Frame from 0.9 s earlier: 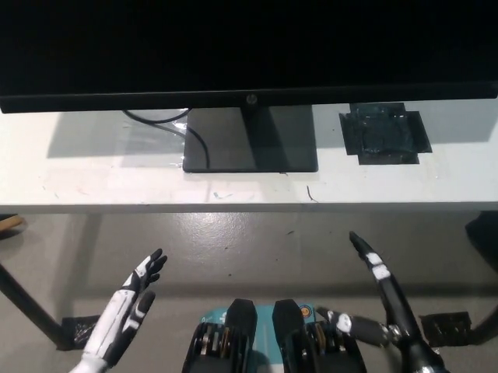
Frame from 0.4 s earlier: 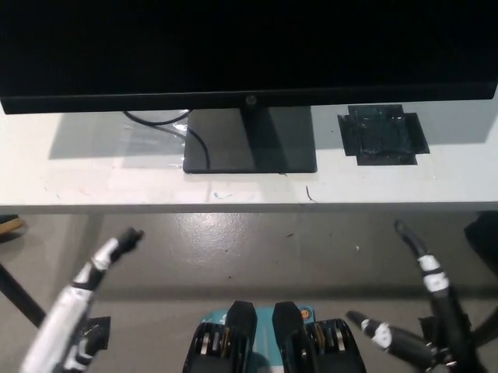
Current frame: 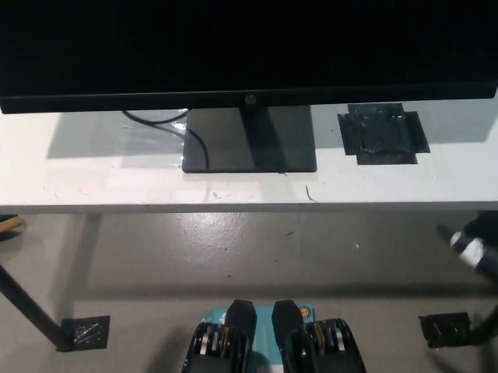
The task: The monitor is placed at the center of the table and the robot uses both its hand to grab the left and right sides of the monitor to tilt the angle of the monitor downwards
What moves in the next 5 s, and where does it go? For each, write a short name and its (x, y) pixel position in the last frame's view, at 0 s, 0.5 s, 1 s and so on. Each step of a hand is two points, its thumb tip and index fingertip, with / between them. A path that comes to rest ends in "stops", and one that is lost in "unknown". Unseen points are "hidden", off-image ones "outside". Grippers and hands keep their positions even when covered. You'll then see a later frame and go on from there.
black HP monitor: (249, 48) (249, 48) (249, 48) (249, 48) (249, 48) (249, 48) (249, 48) (249, 48) (245, 46) (241, 41) (241, 37)
right robot hand: (444, 369)/(439, 227) (484, 173)/(487, 119) outside outside (465, 69)/(496, 30) (454, 78)/(496, 35) (451, 78)/(495, 34) (452, 78)/(496, 33) (444, 80)/(491, 33) (437, 73)/(486, 27) (437, 68)/(485, 20)

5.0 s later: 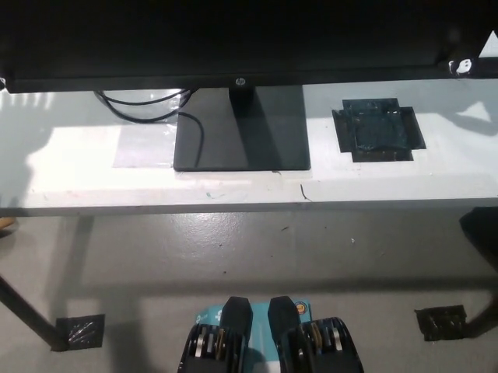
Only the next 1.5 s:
left robot hand: (11, 83)/(2, 45) (12, 96)/(3, 58) (28, 178)/(10, 134) (33, 242)/(21, 197)
right robot hand: (437, 68)/(485, 20) (442, 77)/(489, 33) (460, 124)/(496, 96) (483, 177)/(496, 152)

